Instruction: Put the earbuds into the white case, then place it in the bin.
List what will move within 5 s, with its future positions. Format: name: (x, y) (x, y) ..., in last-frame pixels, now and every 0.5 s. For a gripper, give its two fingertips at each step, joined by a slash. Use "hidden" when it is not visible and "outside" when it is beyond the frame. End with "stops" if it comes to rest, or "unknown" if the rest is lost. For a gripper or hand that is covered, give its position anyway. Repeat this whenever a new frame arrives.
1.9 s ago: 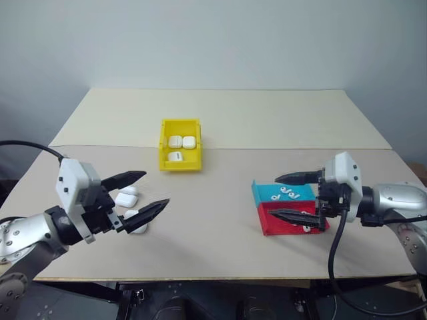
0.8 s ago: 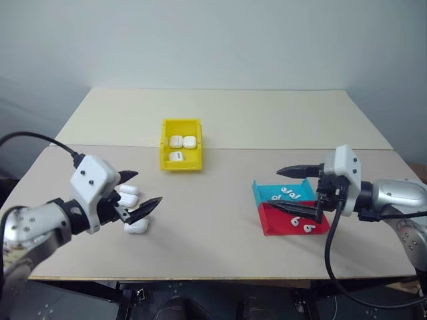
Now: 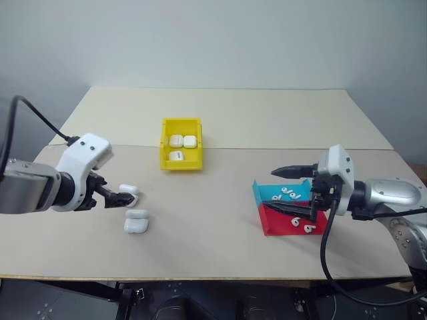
white earbud case: (137, 221) (137, 221) (137, 221) (137, 221) (142, 223) (134, 227) (128, 229) (127, 229) (129, 229) (136, 227) (143, 226)
left gripper: (132, 196)/(135, 199) (137, 191)/(138, 194) (138, 207)/(139, 210) (148, 215)/(148, 218) (149, 218)/(149, 221) (141, 215)/(141, 219) (128, 213)/(128, 216) (113, 184)/(121, 187) (107, 232)/(109, 235) (120, 224)/(122, 227) (133, 217)/(135, 220)
right gripper: (271, 173)/(261, 202) (270, 173)/(261, 203) (269, 178)/(259, 207) (268, 180)/(258, 209) (266, 183)/(255, 212) (264, 183)/(253, 212) (265, 184)/(253, 213) (261, 183)/(249, 212) (260, 183)/(249, 212) (262, 184)/(251, 213) (264, 185)/(252, 214)

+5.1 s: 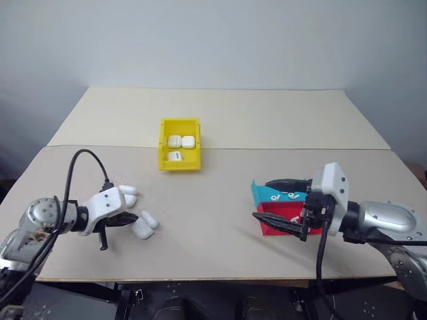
white earbud case: (145, 225) (147, 227) (147, 227) (147, 227) (147, 227) (148, 220) (166, 185) (219, 167) (224, 180) (210, 199) (190, 215)
left gripper: (136, 215)/(138, 218) (138, 213)/(140, 228) (132, 211)/(134, 240) (141, 212)/(147, 240) (144, 214)/(151, 239) (147, 208)/(155, 231) (166, 173)/(179, 196) (223, 155)/(234, 179) (233, 167)/(238, 197) (215, 187)/(218, 214) (190, 203)/(193, 229)
right gripper: (265, 185)/(252, 214) (263, 185)/(251, 215) (260, 184)/(249, 214) (259, 184)/(248, 214) (258, 185)/(246, 214) (258, 184)/(247, 214) (265, 179)/(255, 209) (284, 178)/(281, 208) (281, 195)/(287, 216) (279, 200)/(286, 220) (276, 201)/(282, 222)

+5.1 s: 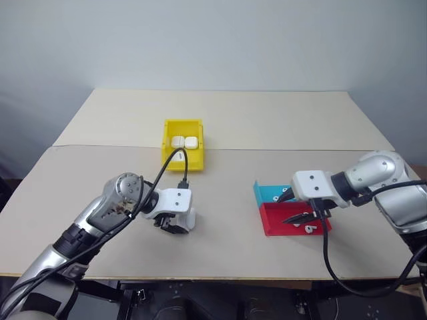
white earbud case: (186, 219) (186, 219) (186, 219) (188, 207) (197, 189) (228, 179) (228, 169) (219, 173) (212, 176) (214, 178) (216, 182)
left gripper: (185, 207)/(188, 232) (183, 204)/(185, 234) (179, 203)/(182, 236) (185, 194)/(188, 222) (198, 179)/(202, 205) (229, 171)/(238, 199) (230, 161)/(240, 189) (221, 165)/(231, 196) (214, 168)/(225, 202) (216, 170)/(227, 204) (218, 174)/(229, 207)
right gripper: (276, 201)/(282, 222) (274, 201)/(279, 221) (273, 201)/(278, 222) (276, 201)/(279, 222) (282, 199)/(285, 220) (291, 203)/(293, 224) (292, 204)/(295, 225) (290, 204)/(293, 225) (289, 205)/(292, 226) (292, 209)/(296, 227) (294, 211)/(299, 229)

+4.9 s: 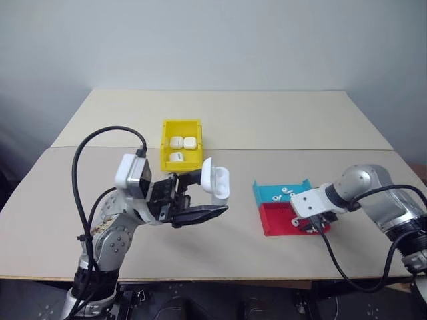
white earbud case: (216, 182) (218, 182) (218, 181) (218, 166) (222, 163) (225, 163) (219, 165) (221, 168) stops
white earbud: (296, 221) (296, 221) (290, 221) (277, 189) (268, 135) (238, 144) (272, 171) (279, 218) stops
left gripper: (218, 174)/(229, 207) (220, 174)/(230, 207) (220, 173)/(230, 205) (220, 159)/(231, 189) (222, 156)/(234, 185) (225, 157)/(236, 187) (220, 159)/(231, 189) (222, 162)/(233, 192) stops
right gripper: (294, 211)/(300, 229) (294, 211)/(298, 228) (290, 217)/(293, 222) (278, 186)/(278, 192) (265, 137)/(258, 143) (239, 145)/(230, 151) (272, 170)/(268, 176) (280, 212)/(281, 221) (279, 206)/(282, 226) (274, 205)/(276, 225) (272, 206)/(274, 225)

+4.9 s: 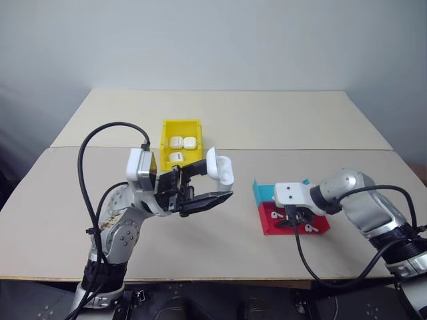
white earbud case: (220, 169) (220, 169) (225, 169) (232, 166) (236, 166) (236, 166) (237, 166) (237, 167) (236, 167) (234, 163) (229, 156)
white earbud: (277, 216) (276, 216) (273, 171) (266, 128) (250, 137) (247, 139) (246, 139) (242, 147) (243, 157) (238, 155) (232, 147)
left gripper: (222, 163)/(233, 193) (222, 163)/(233, 193) (227, 162)/(238, 193) (233, 160)/(243, 191) (236, 160)/(246, 191) (236, 160)/(247, 191) (236, 160)/(246, 191) (236, 161)/(246, 191) (236, 162)/(245, 192) (234, 157)/(245, 186) (229, 152)/(242, 174)
right gripper: (272, 205)/(274, 225) (274, 213)/(274, 222) (272, 168)/(270, 175) (267, 123)/(259, 132) (251, 132)/(243, 140) (247, 134)/(240, 143) (246, 134)/(239, 143) (242, 142)/(234, 152) (244, 142)/(236, 159) (271, 132)/(263, 151) (273, 160)/(276, 178)

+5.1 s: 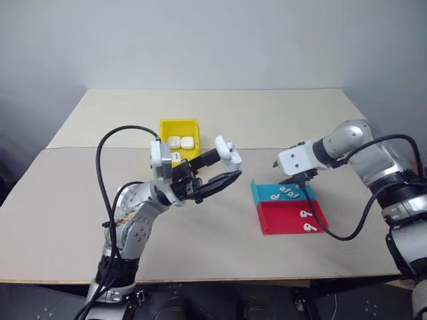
white earbud case: (228, 155) (232, 167) (234, 179) (235, 185) (240, 175) (250, 159) (248, 159) (246, 158) (236, 165) (234, 170) (234, 173)
white earbud: (230, 146) (234, 158) (236, 170) (237, 177) (243, 165) (252, 151) (250, 150) (247, 149) (238, 157) (236, 164) hidden
white earbud: (286, 191) (285, 190) (282, 190) (280, 189) (272, 162) (282, 137) (263, 151) (254, 160) (243, 169) (241, 175) hidden
left gripper: (228, 151)/(242, 171) (231, 162)/(245, 185) (234, 172)/(247, 199) (234, 179)/(246, 206) (240, 168)/(253, 195) (250, 154)/(262, 181) (247, 154)/(260, 180) (245, 153)/(256, 179) (235, 160)/(246, 185) (233, 165)/(244, 188) (234, 165)/(242, 189)
right gripper: (274, 165)/(279, 183) (277, 173)/(281, 187) (277, 181)/(282, 191) (278, 186)/(281, 191) (273, 159)/(272, 166) (282, 136)/(276, 143) (264, 148)/(259, 161) (256, 154)/(251, 175) (253, 149)/(251, 157) (226, 155)/(224, 159) (231, 165)/(230, 169)

